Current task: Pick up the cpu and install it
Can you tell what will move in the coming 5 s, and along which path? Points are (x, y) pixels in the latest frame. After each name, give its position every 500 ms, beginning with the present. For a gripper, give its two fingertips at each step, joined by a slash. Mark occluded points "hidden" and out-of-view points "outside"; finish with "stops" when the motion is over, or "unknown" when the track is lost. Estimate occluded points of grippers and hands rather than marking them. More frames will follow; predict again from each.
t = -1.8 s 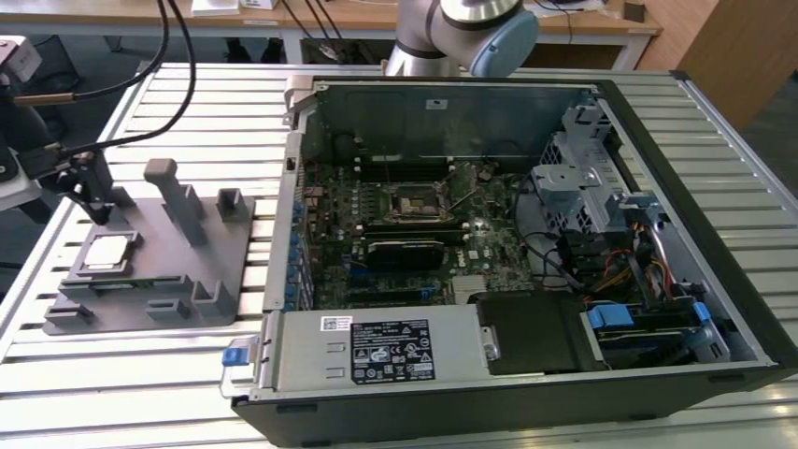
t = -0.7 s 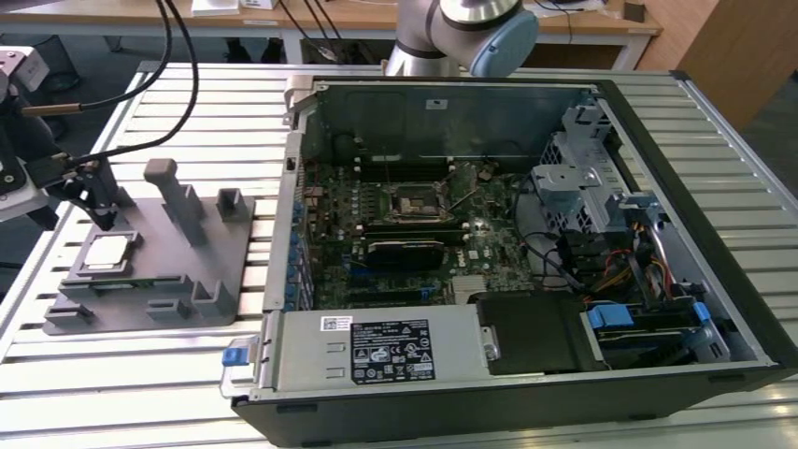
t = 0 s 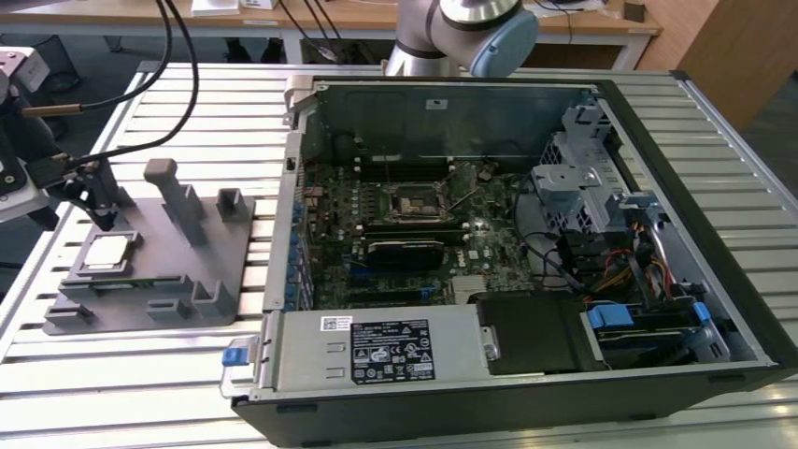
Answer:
gripper: (115, 247)/(67, 250) (116, 248)/(67, 250) (116, 249)/(68, 251) (117, 250)/(69, 252) (119, 251)/(71, 254) (123, 253)/(69, 256) (126, 257)/(73, 260) (129, 262)/(77, 265) stops

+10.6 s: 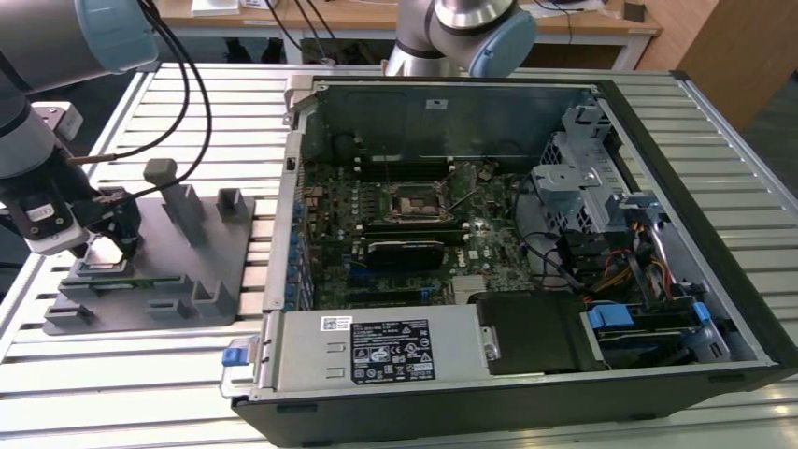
square silver CPU: (106, 253) (106, 253) (106, 253) (105, 252) (104, 250) (102, 249) (102, 248) (100, 245) (97, 243) (96, 240) (93, 238)

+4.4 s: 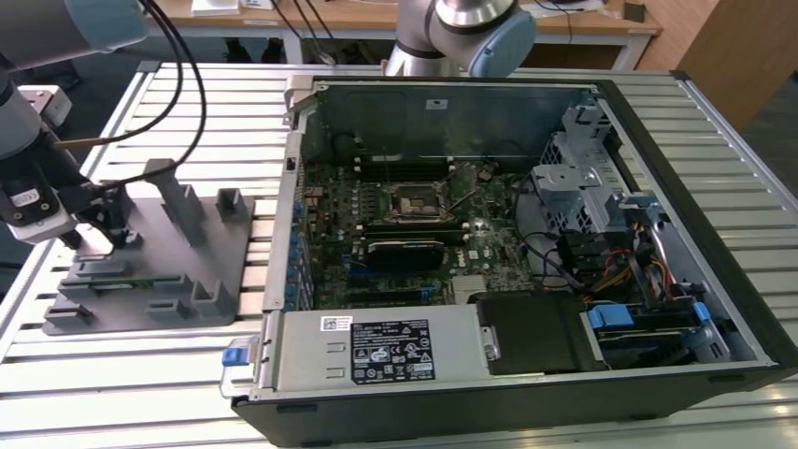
square silver CPU: (96, 241) (94, 238) (92, 236) (90, 235) (89, 233) (87, 232) (85, 230) (84, 228) (83, 226) stops
gripper: (126, 264)/(89, 267) (124, 262)/(87, 265) (123, 260)/(86, 263) (122, 259)/(85, 262) (121, 258)/(84, 261) (120, 257)/(82, 259) (118, 255)/(81, 258) (117, 253)/(79, 256) (116, 251)/(77, 254) stops

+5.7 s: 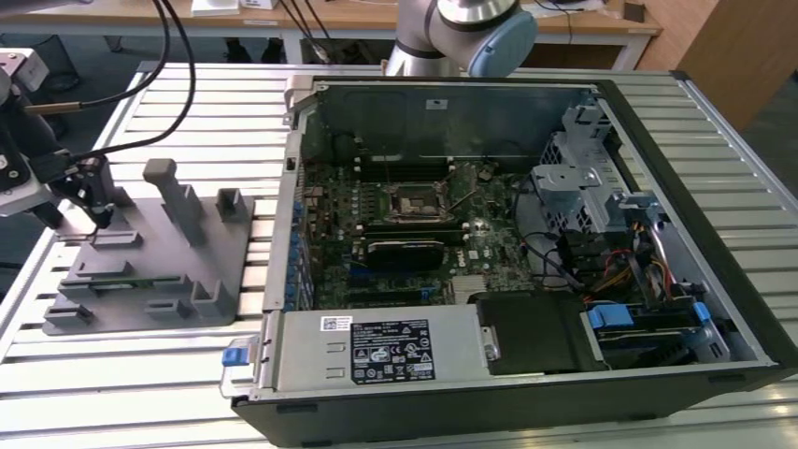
square silver CPU: (76, 220) (74, 218) (72, 216) (71, 215) (71, 214) (70, 213) (69, 212) (67, 211) stops
gripper: (110, 245)/(71, 248) (109, 243)/(69, 245) (107, 241)/(68, 244) (106, 240)/(67, 243) (106, 239)/(66, 242) (105, 239)/(65, 241) (104, 237)/(64, 240) (103, 236)/(63, 239) (102, 235)/(62, 238) stops

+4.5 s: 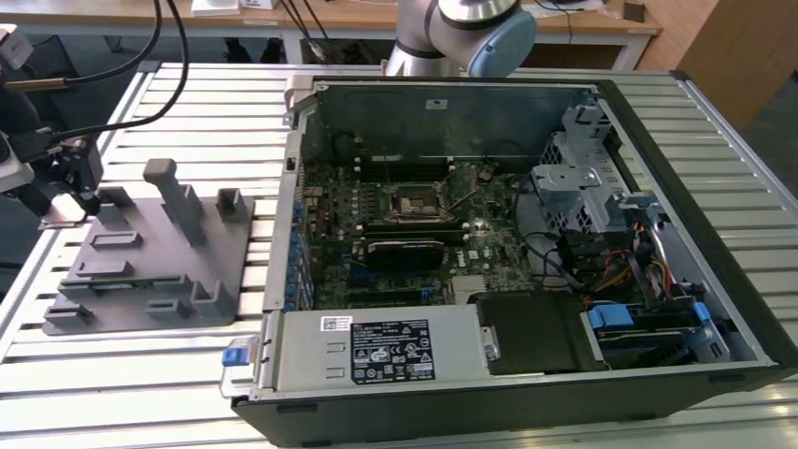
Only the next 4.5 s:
square silver CPU: (65, 208) (63, 206) (61, 205) (60, 205) (59, 204) (56, 202) (55, 200) stops
gripper: (101, 233)/(60, 236) (99, 231)/(58, 234) (98, 230)/(57, 233) (97, 229)/(56, 232) (96, 228)/(55, 230) (94, 226)/(53, 228) (93, 224)/(51, 227) stops

